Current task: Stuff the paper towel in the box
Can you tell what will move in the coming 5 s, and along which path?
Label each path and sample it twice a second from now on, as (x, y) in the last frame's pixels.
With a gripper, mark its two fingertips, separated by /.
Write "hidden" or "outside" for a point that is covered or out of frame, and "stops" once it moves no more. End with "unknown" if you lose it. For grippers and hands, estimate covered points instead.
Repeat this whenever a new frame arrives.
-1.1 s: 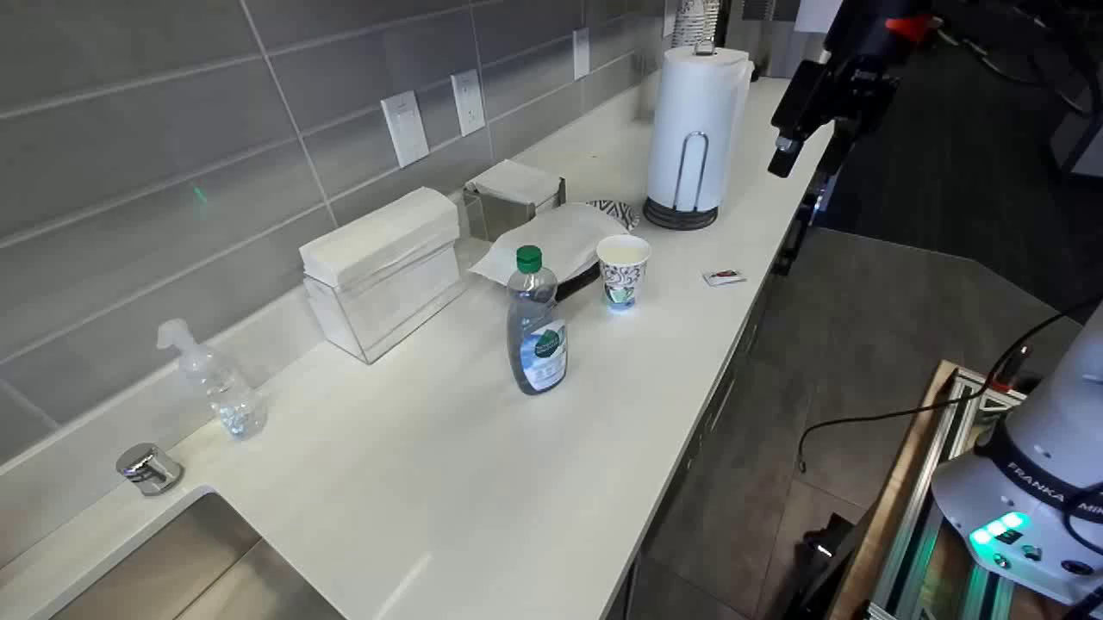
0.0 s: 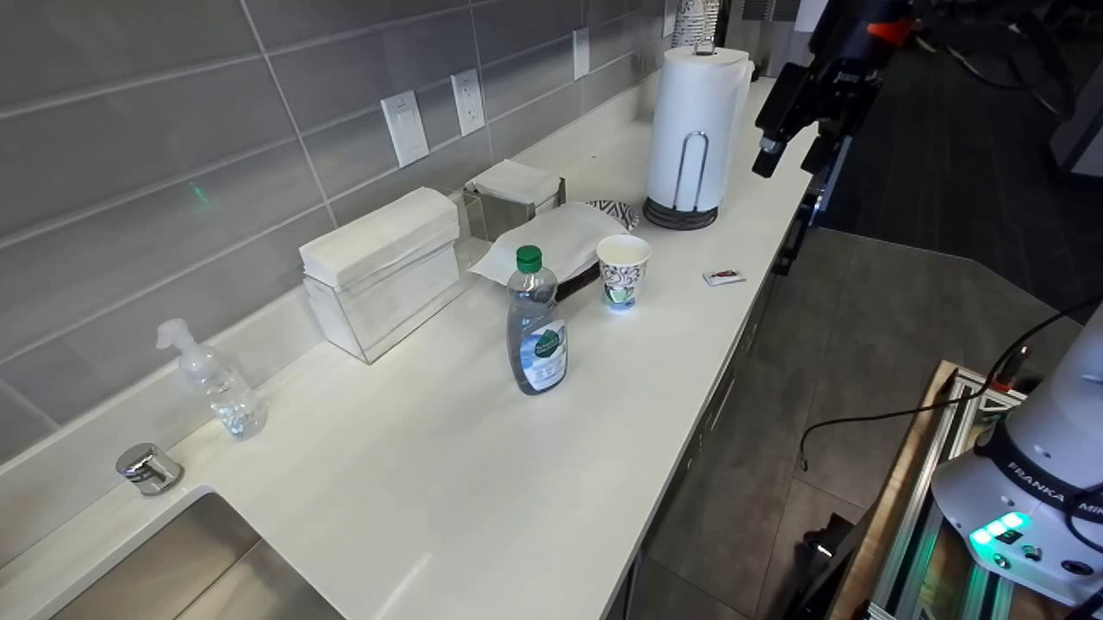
gripper: (806, 172)/(762, 177) (711, 172)/(670, 185) (626, 157)/(593, 173) (580, 182)/(548, 198) (580, 177)/(547, 193) (565, 198)/(534, 215) (554, 217)/(524, 235) (556, 228)/(527, 247) (563, 230)/(534, 250) (568, 230)/(539, 250) (569, 240)/(541, 261)

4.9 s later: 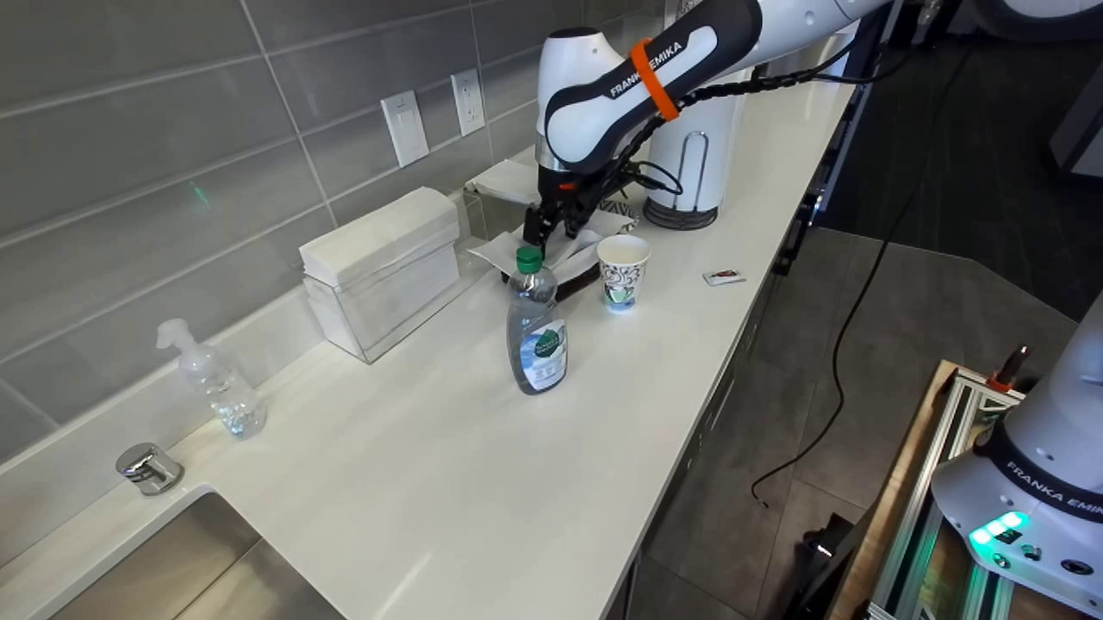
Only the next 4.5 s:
gripper: (569, 237)/(541, 258) (571, 245)/(543, 267) (575, 248)/(546, 269) (578, 253)/(549, 274) (576, 252)/(547, 274) (561, 239)/(532, 264) (557, 212)/(526, 236) (557, 186)/(525, 209) (577, 177)/(543, 198) (617, 146)/(578, 164)

